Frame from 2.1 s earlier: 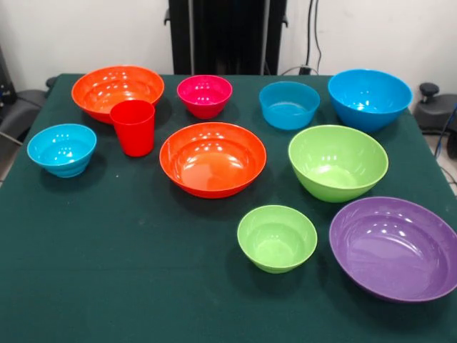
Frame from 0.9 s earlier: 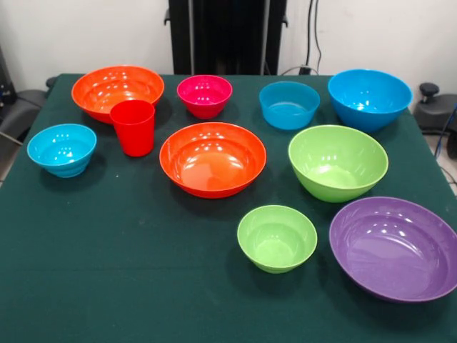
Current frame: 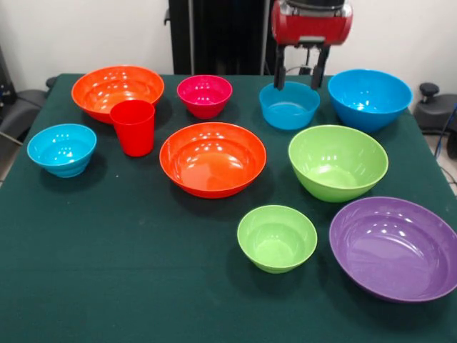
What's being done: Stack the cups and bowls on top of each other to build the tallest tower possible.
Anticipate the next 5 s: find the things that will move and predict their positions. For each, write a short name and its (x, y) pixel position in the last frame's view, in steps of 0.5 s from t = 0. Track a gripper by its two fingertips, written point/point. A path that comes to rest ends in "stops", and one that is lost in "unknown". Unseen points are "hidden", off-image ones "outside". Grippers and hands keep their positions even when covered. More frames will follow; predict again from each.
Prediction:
large green bowl: (338, 163) (338, 163) (338, 163) (333, 161) (326, 154) (328, 156) (342, 165) stops
robot gripper: (278, 89)/(315, 89) (275, 116)/(309, 115) (276, 126)/(308, 126) (275, 131)/(306, 131) (272, 136)/(302, 135) (268, 131)/(300, 131) (266, 112)/(302, 112) (277, 106)/(314, 107) (300, 127)/(337, 128) (297, 166)/(334, 165) (289, 188)/(326, 188)

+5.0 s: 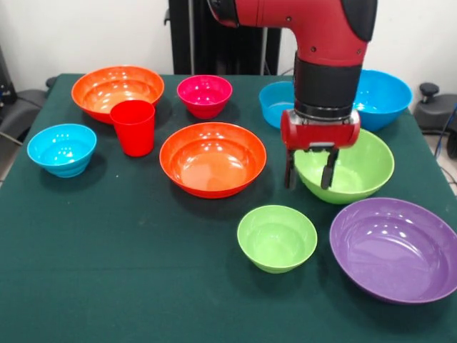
large green bowl: (343, 166) (326, 166) (335, 167) (333, 159) (325, 156) (322, 159) (321, 158) (318, 156) (313, 156) (312, 155) (317, 159)
small green bowl: (277, 239) (277, 237) (277, 237) (271, 240) (267, 243) stops
robot gripper: (289, 188)/(326, 188) (300, 209)/(335, 208) (303, 216)/(338, 214) (303, 209)/(339, 207) (301, 180)/(339, 179) (290, 154)/(328, 154) (279, 153)/(315, 151) (271, 162)/(304, 160) (266, 165)/(298, 163) (266, 164)/(298, 163) (269, 160)/(301, 159)

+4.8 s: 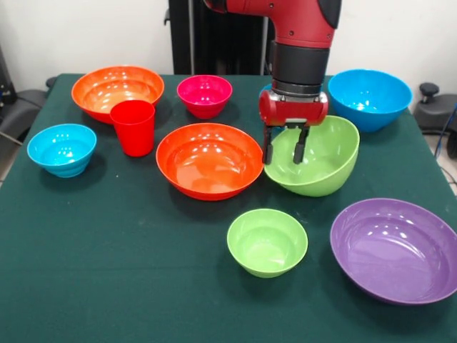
large green bowl: (312, 156) (328, 166) (328, 166) (322, 163) (317, 147) (319, 145) (320, 147) (325, 151) (329, 97) (350, 84) (320, 102)
wide orange bowl: (210, 161) (211, 164) (211, 164) (212, 161) (215, 156) (213, 155) (211, 154) (197, 161) stops
robot gripper: (266, 164)/(298, 163) (275, 151)/(307, 151) (269, 149)/(301, 149) (263, 154)/(295, 153) (263, 160)/(293, 158) (265, 161)/(290, 158) (266, 159)/(289, 156) (277, 134)/(289, 133) (280, 82)/(293, 80) (291, 64)/(304, 63) (252, 83)/(266, 81)

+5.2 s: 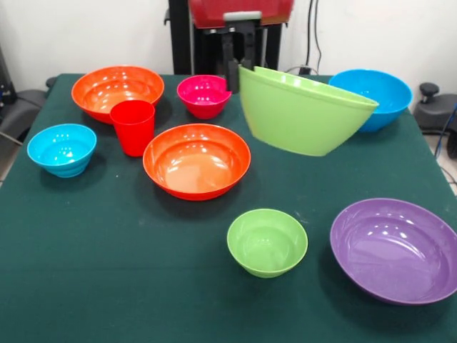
large green bowl: (306, 111) (275, 112) (251, 112) (225, 108) (200, 117) (181, 140) (187, 147) stops
robot gripper: (233, 93)/(247, 89) (201, 94)/(217, 91) (176, 95)/(191, 91) (154, 92)/(170, 89) (147, 91)/(172, 88) (150, 92)/(191, 87) (183, 89)/(222, 84) (238, 90)/(274, 85) (288, 102)/(325, 95) (313, 122)/(355, 114) (323, 149)/(370, 140)

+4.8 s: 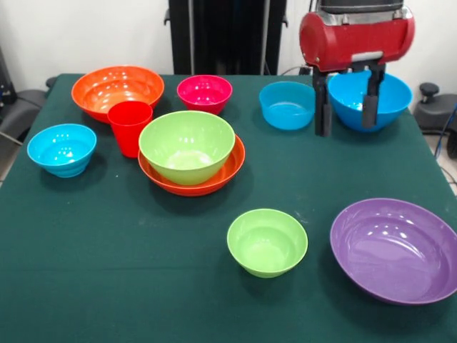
small green bowl: (267, 243) (267, 243) (267, 243) (266, 243) (262, 244) (247, 246) (240, 246) (238, 249) (240, 247) (207, 255) (215, 247)
wide purple bowl: (396, 252) (396, 252) (396, 252) (395, 251) (391, 245) (381, 233) (374, 232) (367, 226) (347, 217) (338, 224) (340, 222)
robot gripper: (323, 136)/(368, 127) (320, 171)/(367, 164) (307, 212)/(351, 208) (313, 228)/(350, 224) (300, 231)/(334, 229) (287, 235)/(323, 233) (281, 234)/(317, 233) (279, 241)/(314, 240) (280, 259)/(308, 259) (284, 258)/(294, 258) (284, 259)/(295, 259)

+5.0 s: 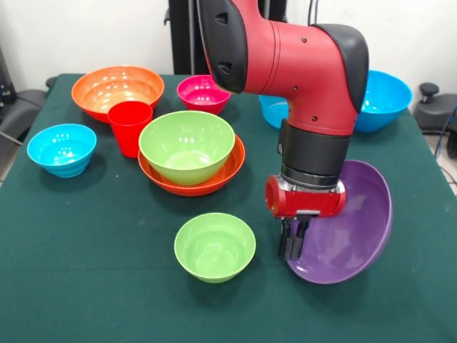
wide purple bowl: (340, 222) (356, 224) (355, 229) (355, 230) (355, 230) (355, 230) (355, 230) (355, 230) (354, 232) (358, 237) (343, 179)
robot gripper: (284, 259)/(295, 259) (273, 257)/(308, 257) (268, 233)/(304, 235) (280, 219)/(298, 220) (272, 216)/(309, 219) (270, 226)/(312, 229) (269, 235)/(309, 237) (270, 239)/(306, 241) (283, 239)/(303, 240) (294, 230)/(309, 229) (273, 163)/(288, 162)

